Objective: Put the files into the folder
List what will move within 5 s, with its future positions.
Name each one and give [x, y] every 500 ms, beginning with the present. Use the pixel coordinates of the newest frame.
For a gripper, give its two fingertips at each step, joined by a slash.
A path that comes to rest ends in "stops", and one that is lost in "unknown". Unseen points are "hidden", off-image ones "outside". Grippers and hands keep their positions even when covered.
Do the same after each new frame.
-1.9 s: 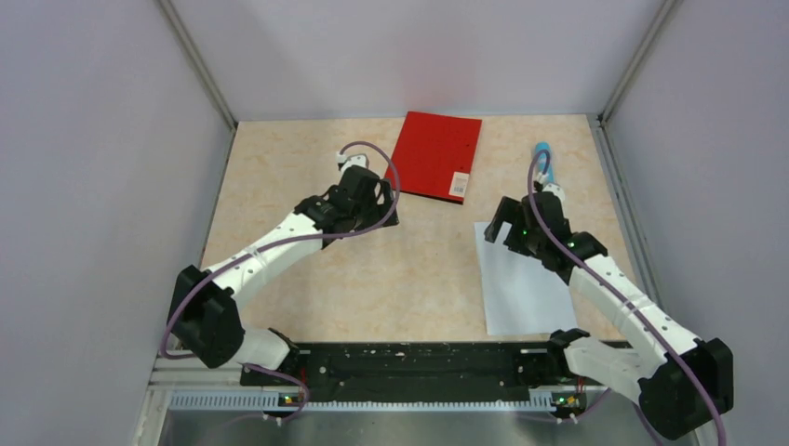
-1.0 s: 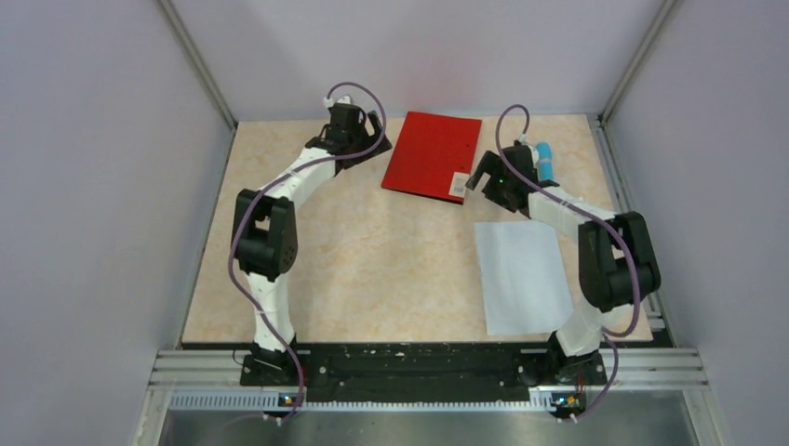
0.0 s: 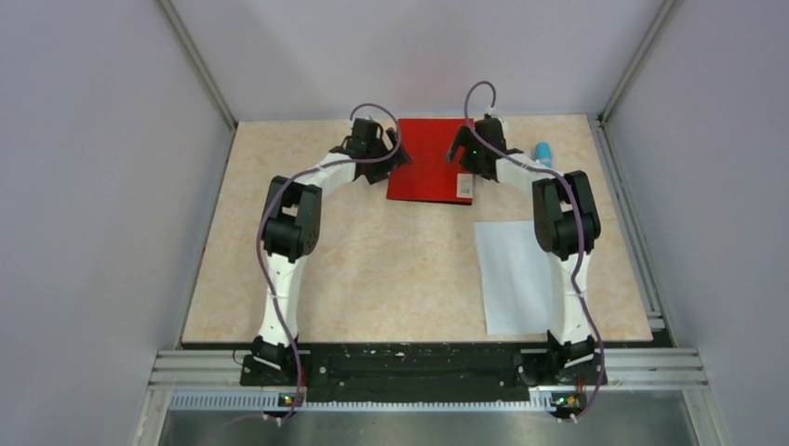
red folder with black interior: [433, 161] [414, 213] [394, 241] [393, 241] [393, 241] [394, 240] [395, 235] [395, 232] stops
robot's left gripper: [389, 177]/[412, 162] [373, 243]/[399, 229] [344, 260]/[373, 247] [331, 241]/[358, 225] [324, 240]/[350, 222] [323, 243]/[349, 224] [324, 243]/[349, 224] [327, 261]/[352, 242] [343, 255]/[365, 234] [362, 240]/[367, 233] [374, 229]/[374, 229]
robot's right gripper: [444, 159]/[470, 171] [425, 207]/[454, 213] [410, 253]/[443, 250] [404, 286]/[433, 262] [414, 299]/[435, 272] [416, 292]/[435, 268] [420, 285]/[431, 271] [423, 277]/[424, 277] [422, 275]/[423, 274] [422, 276]/[422, 276] [417, 282]/[431, 270]

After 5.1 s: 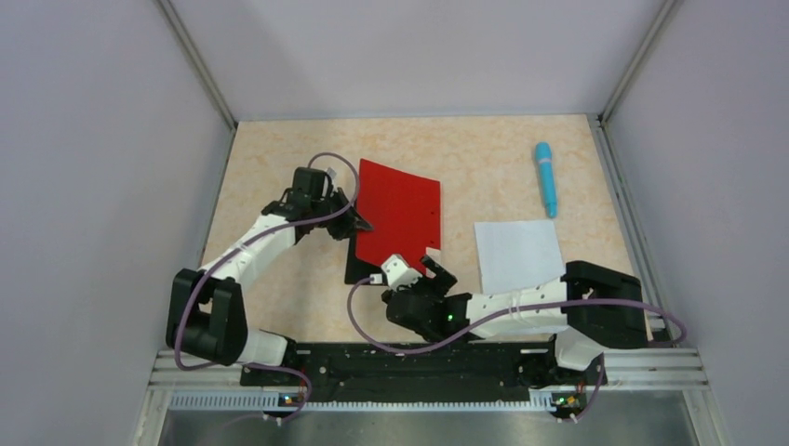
red folder with black interior: [394, 227] [350, 237] [355, 244] [367, 245] [379, 243] [398, 239] [402, 241] [402, 241] [401, 241] [396, 243] [388, 247]
robot's left gripper: [371, 228]/[371, 228] [345, 230]/[345, 230] [368, 240]/[389, 234] [397, 218]/[432, 215] [414, 192]/[451, 191] [442, 186]/[474, 185] [411, 215]/[438, 208] [344, 215]/[371, 201] [327, 227]/[354, 211] [312, 236]/[339, 217] [308, 248]/[335, 229]
robot's right gripper: [410, 286]/[435, 263] [403, 289]/[433, 262] [426, 244]/[460, 235] [444, 214]/[481, 212] [460, 203]/[497, 204] [476, 199]/[516, 202] [459, 211]/[490, 209] [416, 234]/[433, 228] [409, 237]/[416, 235] [406, 235]/[406, 235] [394, 245]/[394, 245]

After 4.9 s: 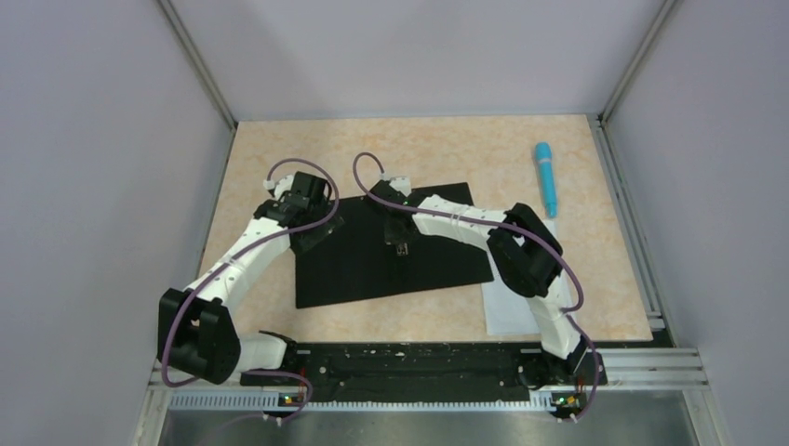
red folder with black interior: [388, 245] [384, 255] [377, 261] stops
robot's left gripper: [309, 245]/[335, 226] [311, 260]/[337, 241] [313, 266]/[338, 247] [313, 282]/[337, 263] [310, 285]/[334, 265] stops
robot's right gripper: [396, 241]/[396, 241] [391, 253]/[391, 253] [383, 259]/[383, 259] [378, 264]/[386, 264] [377, 261]/[383, 260] [384, 274]/[387, 273] [386, 276]/[388, 275] [387, 276]/[388, 276] [388, 277]/[392, 276] [378, 264]/[383, 263] [383, 269]/[385, 268]

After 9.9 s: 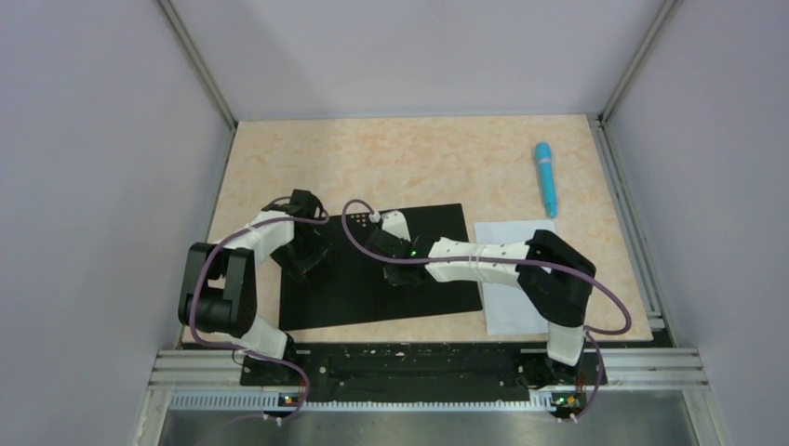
robot's left gripper: [308, 283]/[328, 265] [308, 283]/[328, 265] [308, 284]/[328, 265] [308, 283]/[328, 264] [308, 283]/[327, 264] [310, 283]/[329, 263] [312, 281]/[330, 263] [312, 281]/[330, 263] [307, 276]/[329, 258] [321, 240]/[345, 225] [313, 238]/[339, 223]
robot's right gripper: [398, 273]/[400, 272] [382, 271]/[385, 270] [386, 273]/[388, 272] [386, 273]/[387, 272] [388, 273]/[389, 273] [390, 271]/[391, 271] [394, 270]/[395, 270] [396, 266]/[399, 265] [392, 246]/[410, 242] [405, 258]/[408, 257] [381, 265]/[383, 264]

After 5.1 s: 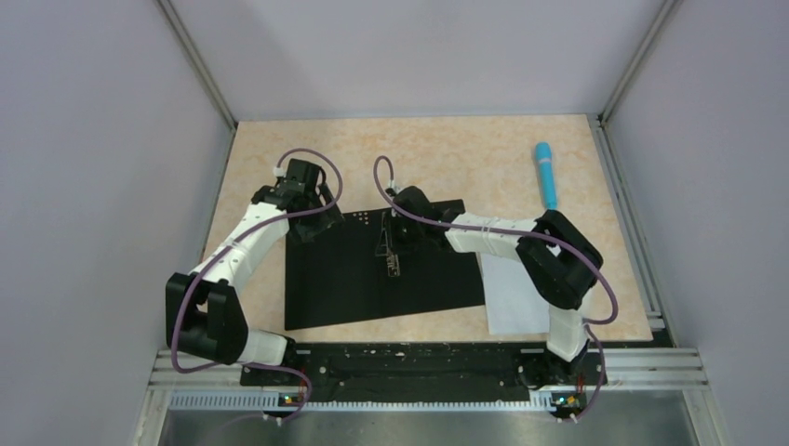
red folder with black interior: [380, 262] [380, 262] [380, 262] [380, 262] [380, 262] [380, 262] [371, 261] [357, 262] stops
white paper sheets: [525, 277] [525, 277] [525, 277] [525, 277] [525, 277] [525, 277] [525, 277] [521, 277] [509, 277] stops
robot's left gripper: [312, 239]/[339, 225] [314, 239]/[341, 226] [332, 232]/[362, 222] [413, 240]/[444, 240] [440, 268]/[469, 273] [424, 272]/[453, 276] [392, 265]/[422, 266] [374, 266]/[404, 267] [414, 250]/[445, 250] [441, 260]/[470, 257] [452, 266]/[480, 262]
robot's right gripper: [377, 253]/[379, 252] [377, 237]/[380, 237] [373, 221]/[394, 219] [469, 208]/[502, 217] [544, 231]/[573, 255] [562, 247]/[583, 277] [556, 246]/[576, 275] [544, 243]/[565, 270] [529, 242]/[549, 268] [528, 247]/[550, 273] [529, 248]/[553, 274]

